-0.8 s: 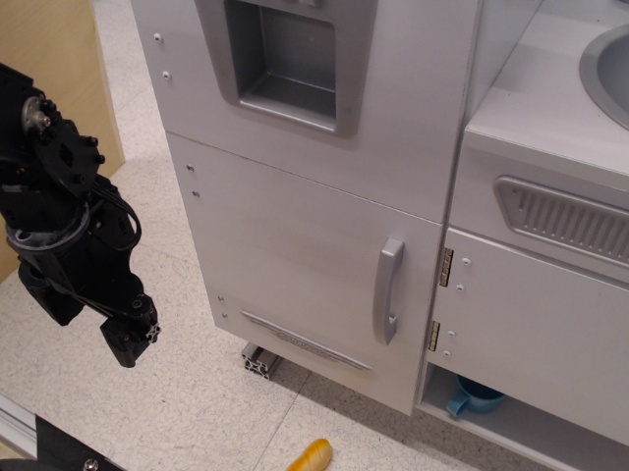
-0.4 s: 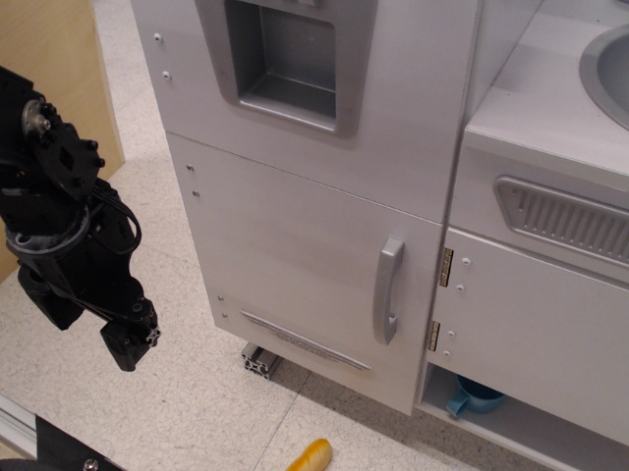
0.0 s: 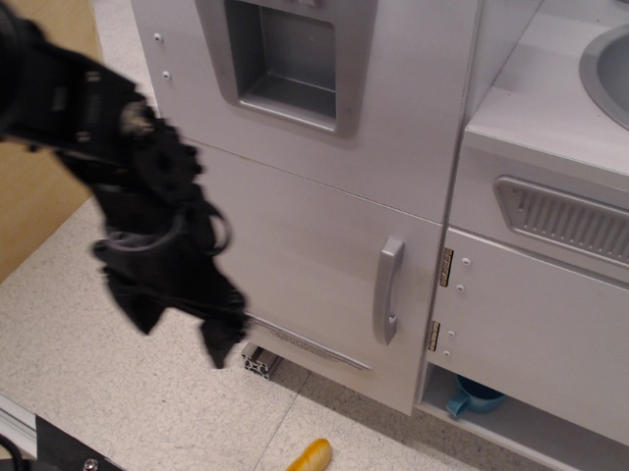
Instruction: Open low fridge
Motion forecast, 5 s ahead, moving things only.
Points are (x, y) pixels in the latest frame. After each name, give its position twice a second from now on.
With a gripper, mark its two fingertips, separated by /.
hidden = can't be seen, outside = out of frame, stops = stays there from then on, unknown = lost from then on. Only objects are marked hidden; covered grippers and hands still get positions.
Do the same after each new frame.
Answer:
white lower fridge door: (309, 269) (309, 269) (309, 269) (309, 269) (303, 274) (287, 286) (272, 298) (266, 303) (266, 303) (239, 318) (192, 342)
black robot gripper: (145, 333)/(219, 367) (254, 327)/(324, 356) (333, 313)/(400, 338) (356, 302)/(406, 319) (350, 304)/(388, 318) (311, 310)/(361, 334) (271, 316)/(334, 350) (292, 310)/(362, 345) (353, 296)/(426, 327) (306, 323)/(375, 352) (226, 346)/(292, 376)

